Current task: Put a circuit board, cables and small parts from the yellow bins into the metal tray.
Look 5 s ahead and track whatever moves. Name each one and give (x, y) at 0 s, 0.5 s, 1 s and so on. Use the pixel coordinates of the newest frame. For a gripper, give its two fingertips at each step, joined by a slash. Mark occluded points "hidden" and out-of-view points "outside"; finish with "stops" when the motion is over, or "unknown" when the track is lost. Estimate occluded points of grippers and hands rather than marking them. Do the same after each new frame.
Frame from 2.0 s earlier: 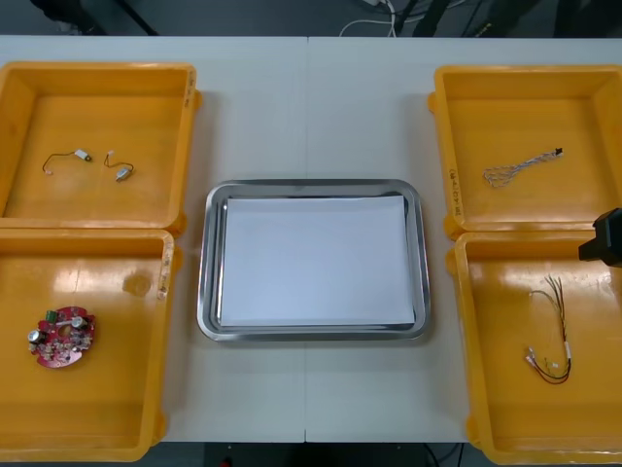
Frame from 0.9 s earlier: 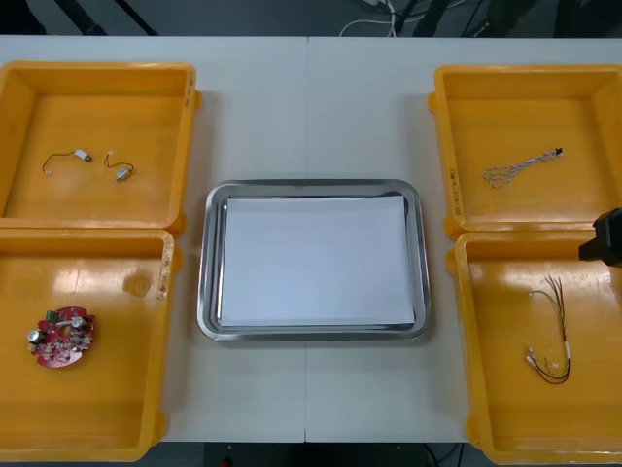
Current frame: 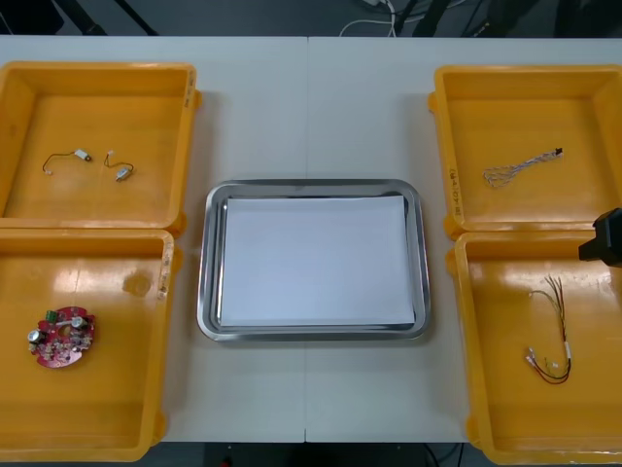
robot's left gripper: outside outside outside outside outside outside outside outside (3, 274)/outside (10, 274)/outside (40, 287)/(6, 289)
robot's right gripper: (579, 255)/(615, 260) (579, 255)/(615, 260) (579, 255)/(615, 260) (579, 255)/(615, 260) (579, 255)/(615, 260) (579, 255)/(615, 260) (579, 255)/(615, 260) (579, 256)/(615, 261) (585, 244)/(620, 249) (586, 269)/outside (586, 303)/(620, 308)

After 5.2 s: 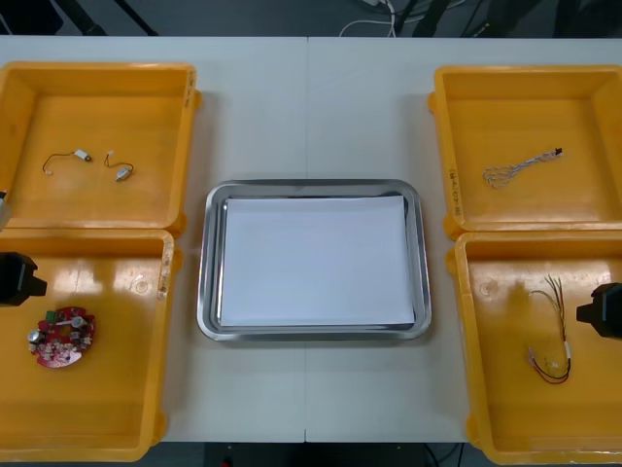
red round circuit board: (61, 337) (61, 337) (61, 337) (61, 337) (61, 338) (53, 343) (36, 348) (27, 325) (37, 287) (78, 267) (134, 263)
red, black and yellow wire harness: (552, 332) (552, 332) (552, 332) (552, 332) (552, 332) (552, 332) (552, 332) (558, 331) (574, 328) (603, 296) (617, 252)
robot's left gripper: (46, 290)/(12, 292) (64, 293)/(33, 295) (66, 308)/(35, 310) (70, 312)/(39, 314) (62, 312)/(57, 313) (60, 314)/(55, 314) (36, 321)/(31, 322) (26, 296)/(20, 296) (36, 257)/(30, 256) (76, 234)/(70, 234) (131, 232)/(125, 231)
robot's right gripper: (577, 315)/(611, 322) (565, 314)/(598, 321) (556, 323)/(589, 326) (553, 337)/(586, 341) (549, 346)/(582, 350) (544, 349)/(577, 353) (559, 352)/(560, 352) (568, 353)/(569, 353) (590, 350)/(591, 350) (620, 297)/(620, 298) outside

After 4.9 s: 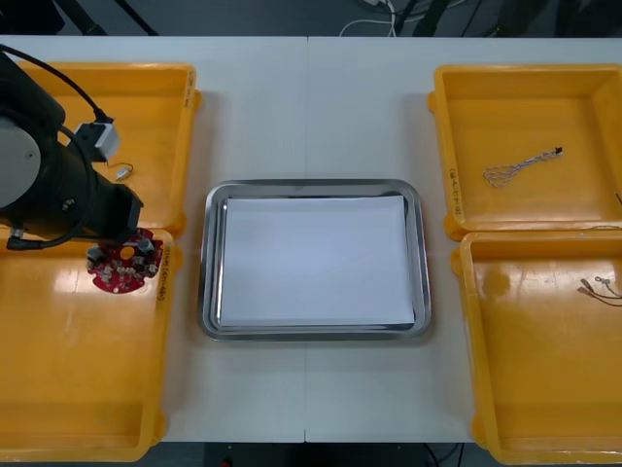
red round circuit board: (124, 260) (171, 273) (218, 287) (239, 288) (248, 294) stops
red, black and yellow wire harness: (618, 256) (613, 237) (608, 219) (546, 236) (515, 241) (506, 239) (501, 242) (492, 248) (483, 252) (464, 263) (415, 282)
robot's left gripper: (123, 230)/(117, 230) (171, 242)/(165, 242) (208, 255)/(203, 255) (228, 259)/(223, 259) (238, 264)/(233, 264) (241, 268)/(236, 268) (239, 266)/(234, 266) (252, 263)/(222, 267) (253, 260)/(223, 263) (253, 266)/(222, 271) (223, 251)/(188, 258)
robot's right gripper: outside outside outside (564, 244)/(564, 243) (532, 247)/(533, 246) (525, 244)/(525, 244) (523, 245)/(523, 245) (509, 253)/(510, 252) (509, 253)/(509, 252) (483, 266)/(483, 266) (433, 287)/(433, 286)

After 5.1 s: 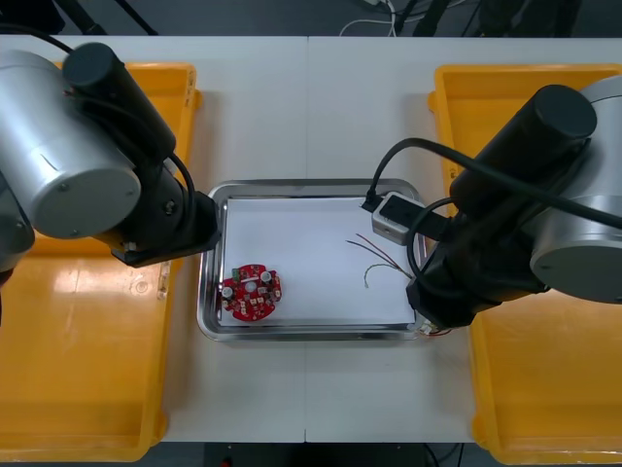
red, black and yellow wire harness: (405, 286) (366, 295) (348, 294) stops
robot's left gripper: (212, 243)/(176, 252) (155, 210)/(118, 213) (106, 181)/(70, 182) (56, 159)/(18, 163) (42, 147)/(7, 148) (44, 133)/(10, 135) (60, 143)/(29, 146) (91, 151)/(62, 153) (98, 154)/(70, 155) (98, 155)/(70, 156) (90, 155)/(77, 155)
robot's right gripper: (425, 289)/(425, 288) (383, 294)/(384, 294) (368, 283)/(368, 282) (375, 280)/(375, 279) (373, 287)/(373, 286) (368, 291)/(366, 284) (369, 302)/(363, 271) (378, 297)/(371, 265) (385, 269)/(382, 236) (398, 199)/(406, 167) (476, 143)/(494, 119)

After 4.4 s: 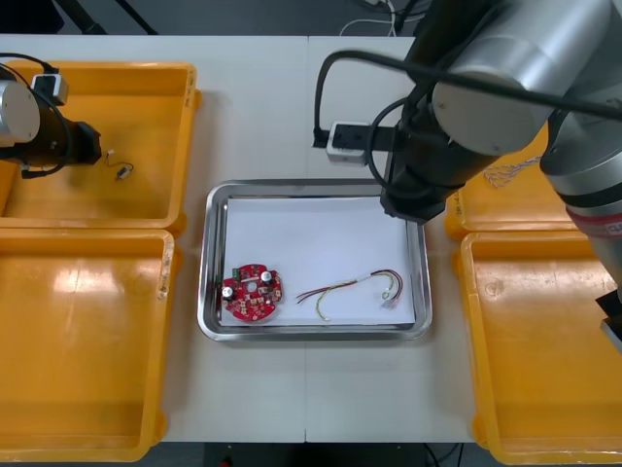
robot's left gripper: (98, 153)/(70, 155) (95, 154)/(72, 155) (87, 155)/(81, 155) (86, 164)/(79, 165) (68, 160)/(61, 160) (50, 150)/(43, 149) (63, 150)/(56, 148) (118, 158)/(110, 158) (177, 187)/(169, 188) (222, 199)/(214, 200) (239, 206)/(232, 207)
robot's right gripper: (389, 210)/(395, 177) (460, 151)/(477, 127) (516, 138)/(541, 116) (554, 148)/(582, 135) (561, 156)/(596, 154) (564, 158)/(600, 161) (555, 143)/(589, 153) (556, 133)/(586, 149) (528, 129)/(552, 149) (530, 140)/(552, 160) (528, 140)/(548, 161)

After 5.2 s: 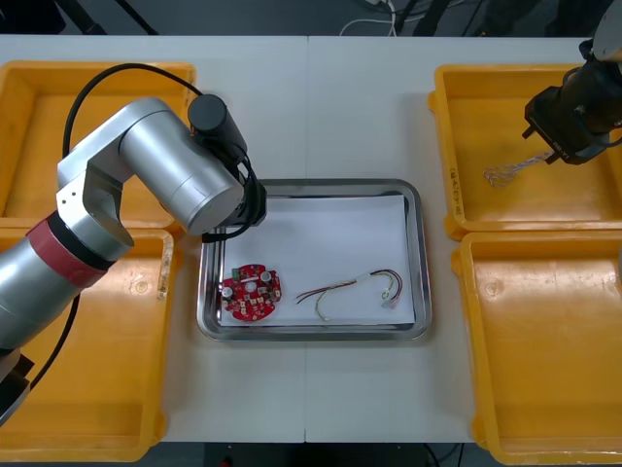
twisted white and purple cable: (521, 168) (521, 168) (521, 169) (520, 169) (518, 168) (518, 168) (530, 163) (546, 138) (563, 105) (532, 110) (468, 141)
robot's left gripper: (240, 211)/(233, 212) (242, 219)/(235, 220) (239, 218)/(232, 219) (254, 213)/(225, 216) (257, 210)/(228, 214) (258, 206)/(228, 211) (219, 190)/(185, 196) (162, 168)/(127, 171) (118, 157)/(85, 155) (110, 144)/(79, 144) (114, 152)/(84, 149)
robot's right gripper: (526, 139)/(546, 161) (520, 156)/(537, 177) (516, 156)/(533, 178) (511, 153)/(527, 175) (506, 159)/(513, 170) (506, 167)/(506, 167) (529, 164)/(529, 164) (549, 146)/(549, 146) (564, 100)/(565, 101) (532, 90)/(532, 90) (457, 124)/(458, 124)

